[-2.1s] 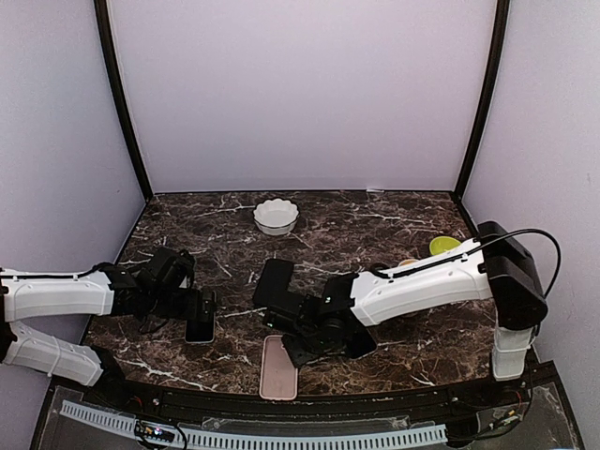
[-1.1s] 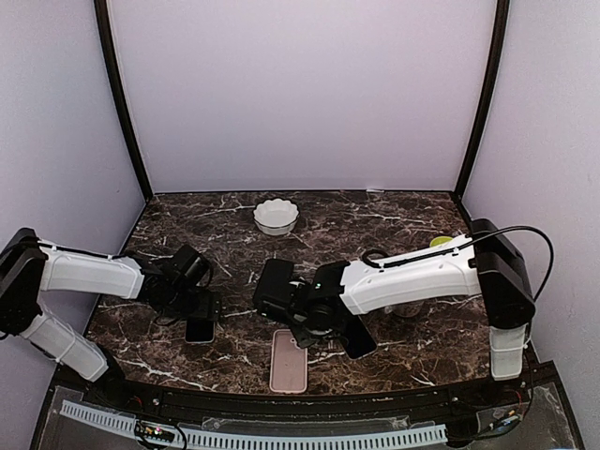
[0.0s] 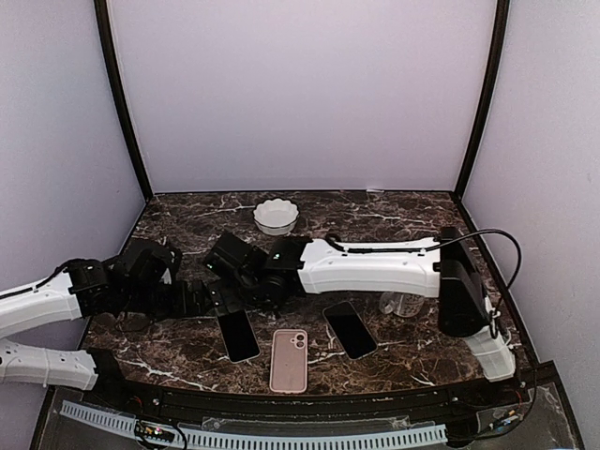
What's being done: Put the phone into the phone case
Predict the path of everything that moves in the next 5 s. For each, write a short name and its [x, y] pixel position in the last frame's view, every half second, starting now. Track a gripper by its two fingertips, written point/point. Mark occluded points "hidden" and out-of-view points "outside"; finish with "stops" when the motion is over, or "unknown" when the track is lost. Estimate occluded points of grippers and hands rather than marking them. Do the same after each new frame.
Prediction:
pink phone case: [289, 360] [289, 360] [289, 360] [289, 360] [289, 360] [289, 360] [296, 358] [305, 355] stops
black phone with light rim: [238, 335] [238, 335] [239, 335] [244, 336] [266, 328] [303, 309] [323, 309] [330, 320] [305, 350] stops
robot's left gripper: [181, 308]/[214, 301] [157, 289]/[191, 284] [161, 281]/[193, 275] [161, 280]/[192, 273] [166, 278]/[193, 275] [229, 357]/[239, 364] [272, 377]/[280, 384] [268, 354]/[279, 361] [219, 318]/[252, 326] [215, 320]/[249, 329] [213, 319]/[247, 327]
robot's right gripper: [218, 299]/[256, 288] [213, 311]/[250, 302] [218, 333]/[251, 322] [224, 334]/[252, 325] [213, 281]/[246, 275] [287, 282]/[320, 278] [311, 281]/[345, 278] [309, 306]/[342, 299] [283, 342]/[314, 332] [285, 346]/[315, 337] [287, 346]/[316, 339]

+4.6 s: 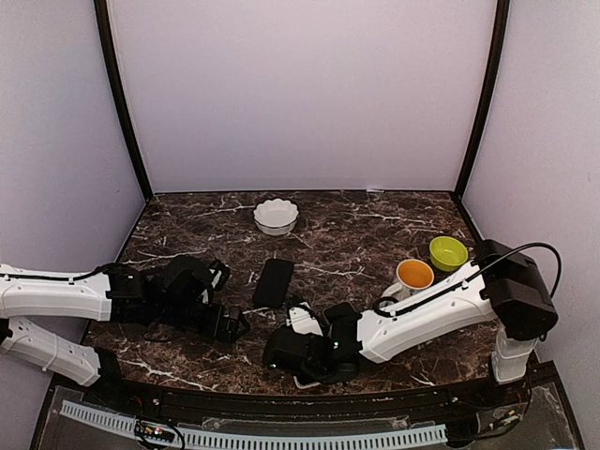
pink phone case: [305, 355] [305, 355] [305, 355] [305, 355] [305, 355] [305, 355] [305, 355] [292, 344] [277, 315] [267, 290] [260, 314]
black phone with light rim: [305, 352] [304, 353] [304, 353] [305, 353] [305, 353] [305, 353] [305, 353] [292, 343] [277, 315] [267, 290] [260, 314]
robot's left gripper: [215, 320]/[249, 328] [213, 319]/[247, 327] [211, 318]/[246, 328] [231, 329]/[258, 342] [240, 340]/[266, 354] [238, 329]/[265, 346] [226, 316]/[256, 333] [227, 315]/[258, 332] [245, 270]/[266, 278] [259, 277]/[261, 277] [251, 297]/[251, 299]
robot's right gripper: [285, 346]/[315, 337] [287, 346]/[316, 339] [284, 349]/[325, 339] [306, 339]/[330, 334] [318, 363]/[322, 363] [283, 368]/[326, 356] [286, 374]/[326, 361] [290, 370]/[321, 359] [255, 334]/[293, 321] [250, 324]/[289, 309] [281, 315]/[307, 291]

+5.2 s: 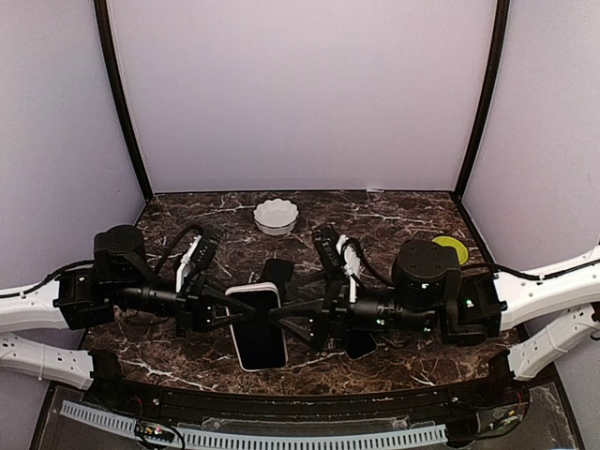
pink phone case: [257, 325] [257, 338] [249, 330] [245, 324] [255, 327] [287, 325] [294, 353] [300, 332] [284, 351] [287, 353] [288, 354]
black phone with light rim: [257, 325] [257, 339] [249, 331] [245, 325] [255, 328] [287, 325] [294, 352] [299, 331] [284, 350] [287, 353] [288, 354]
robot's left gripper: [253, 309]/[253, 312] [252, 320]/[251, 323] [242, 309]/[241, 312] [238, 302]/[238, 305] [248, 309]/[248, 312] [233, 291]/[251, 309] [215, 306]/[244, 315] [238, 278]/[271, 291] [225, 277]/[258, 289] [207, 260]/[241, 269] [141, 218]/[174, 215]
robot's right gripper: [270, 314]/[286, 289] [260, 308]/[262, 305] [260, 348]/[261, 346] [270, 355]/[270, 354] [262, 346]/[267, 334] [291, 328]/[293, 327] [297, 351]/[299, 352] [304, 314]/[307, 314] [286, 348]/[292, 350] [266, 298]/[303, 301] [438, 173]/[466, 187]

